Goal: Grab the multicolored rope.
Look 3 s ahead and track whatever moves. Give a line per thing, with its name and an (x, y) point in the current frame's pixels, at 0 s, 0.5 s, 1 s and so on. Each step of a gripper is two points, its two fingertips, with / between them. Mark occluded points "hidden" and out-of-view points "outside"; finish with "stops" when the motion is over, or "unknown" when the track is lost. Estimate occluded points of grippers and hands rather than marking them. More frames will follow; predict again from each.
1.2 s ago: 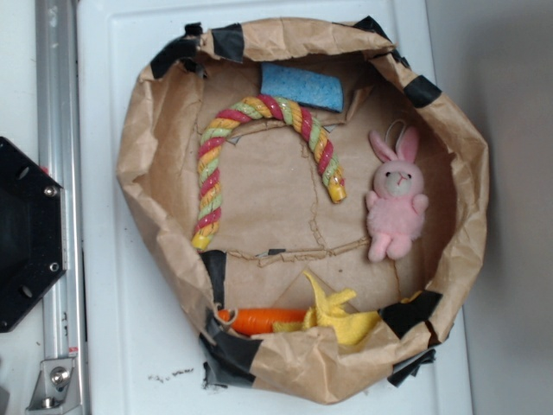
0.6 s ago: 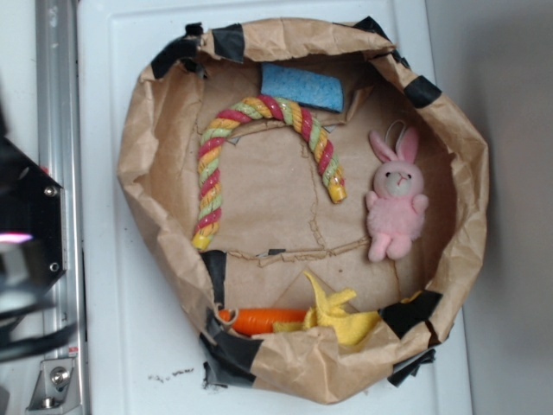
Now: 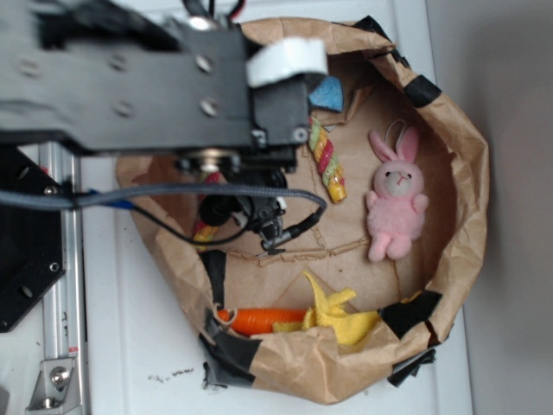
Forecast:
multicolored rope: (261, 153) (261, 153) (262, 154) (265, 156) (269, 160) (290, 172) (350, 197)
black robot gripper: (230, 177)/(254, 97) (247, 173)/(270, 100) (254, 139)/(274, 80) (279, 131)/(293, 91) (283, 128)/(294, 100) (301, 141)/(311, 112) (358, 169)/(370, 135)

